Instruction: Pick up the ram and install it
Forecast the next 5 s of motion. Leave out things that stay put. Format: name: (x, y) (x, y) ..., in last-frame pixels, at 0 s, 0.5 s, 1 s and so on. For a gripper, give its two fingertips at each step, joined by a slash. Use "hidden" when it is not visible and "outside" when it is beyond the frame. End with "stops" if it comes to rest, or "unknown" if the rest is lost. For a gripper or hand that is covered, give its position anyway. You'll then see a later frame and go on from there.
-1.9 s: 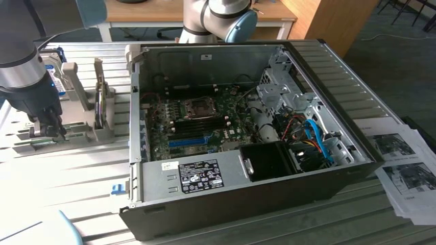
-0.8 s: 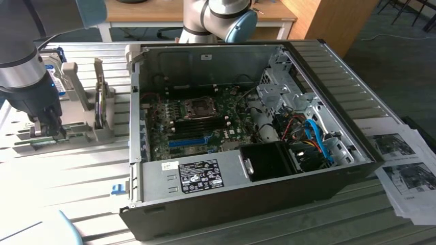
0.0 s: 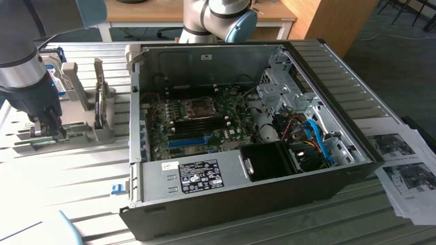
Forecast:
green RAM stick: (50, 140) (49, 138) (48, 137) (46, 135) (44, 132) (41, 128) (39, 125) (36, 121) (33, 115) (30, 110) (25, 103)
black robot gripper: (59, 138)/(60, 136) (58, 137)/(59, 135) (57, 136)/(58, 134) (56, 134)/(57, 132) (54, 131)/(55, 129) (52, 127)/(53, 125) (49, 123)/(49, 121) (46, 119)/(46, 117) (42, 114)/(43, 112) (38, 108)/(39, 106) (34, 102)/(34, 100)

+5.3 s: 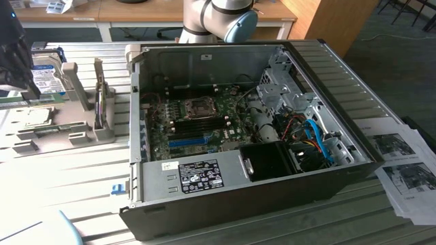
green RAM stick: (22, 100) (19, 95) (17, 92) (16, 89) (14, 87) (13, 84) (12, 82) (11, 81) (12, 80) (14, 80) (19, 80)
black robot gripper: (31, 99)/(32, 97) (28, 94)/(29, 92) (25, 90)/(26, 88) (24, 87)/(25, 85) (23, 85)/(24, 83) (21, 82)/(22, 80) (19, 80)/(20, 78) (19, 79)/(19, 77) (20, 78)/(21, 76) (23, 78)/(24, 76) (29, 77)/(30, 75)

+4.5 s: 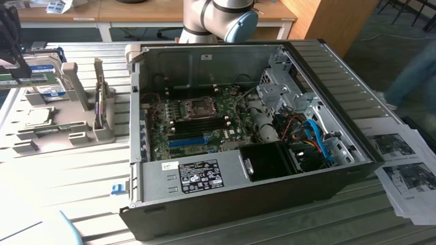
green RAM stick: (14, 80) (19, 80) (25, 80) (31, 80) (39, 79) (46, 79) (57, 78) (69, 78) (81, 77) (92, 76) (102, 76)
black robot gripper: (23, 78)/(24, 76) (29, 77)/(30, 75) (35, 77)/(35, 75) (42, 77)/(42, 75) (50, 77)/(50, 75) (59, 76)/(59, 74) (70, 76)/(71, 74) (82, 75)/(83, 73) (94, 74)/(95, 72) (106, 74)/(107, 72) (116, 73)/(116, 71)

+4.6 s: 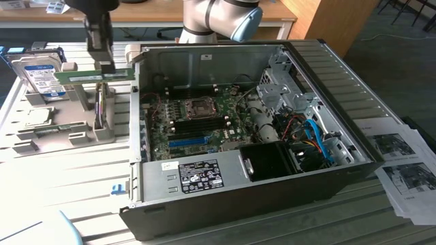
green RAM stick: (95, 76) (104, 76) (114, 75) (123, 75) (133, 74) (143, 74) (153, 74) (161, 73) (169, 73) (178, 72) (187, 72)
black robot gripper: (108, 73)/(109, 71) (118, 73)/(118, 71) (127, 72)/(128, 70) (137, 72)/(137, 70) (146, 71)/(146, 69) (156, 71)/(156, 69) (166, 71)/(166, 69) (175, 70)/(175, 68) (183, 70)/(183, 68) (192, 69)/(192, 67) (201, 69)/(201, 67)

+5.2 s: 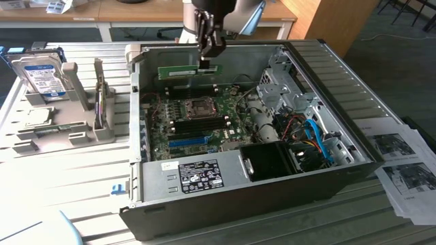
green RAM stick: (190, 71) (193, 71) (196, 71) (198, 72) (200, 72) (201, 73) (201, 75) (200, 77) (200, 79) stops
black robot gripper: (204, 69)/(204, 67) (207, 69)/(207, 67) (211, 69)/(211, 67) (212, 69)/(212, 67) (214, 69)/(214, 67) (215, 70)/(215, 68) (214, 72)/(214, 70) (214, 74)/(214, 72) (214, 76)/(214, 74) stops

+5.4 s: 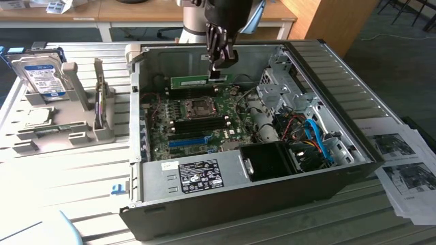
green RAM stick: (200, 82) (200, 83) (200, 84) (200, 85) (200, 87) (199, 89) (199, 91) (199, 93) (199, 96) (198, 98) (198, 100)
black robot gripper: (215, 79)/(215, 77) (215, 80)/(215, 78) (214, 81)/(214, 79) (214, 83)/(214, 80) (214, 84)/(214, 82) (214, 86)/(214, 84) (214, 89)/(214, 87) (213, 91)/(213, 89) (213, 93)/(213, 91) (213, 95)/(213, 93) (212, 97)/(212, 95)

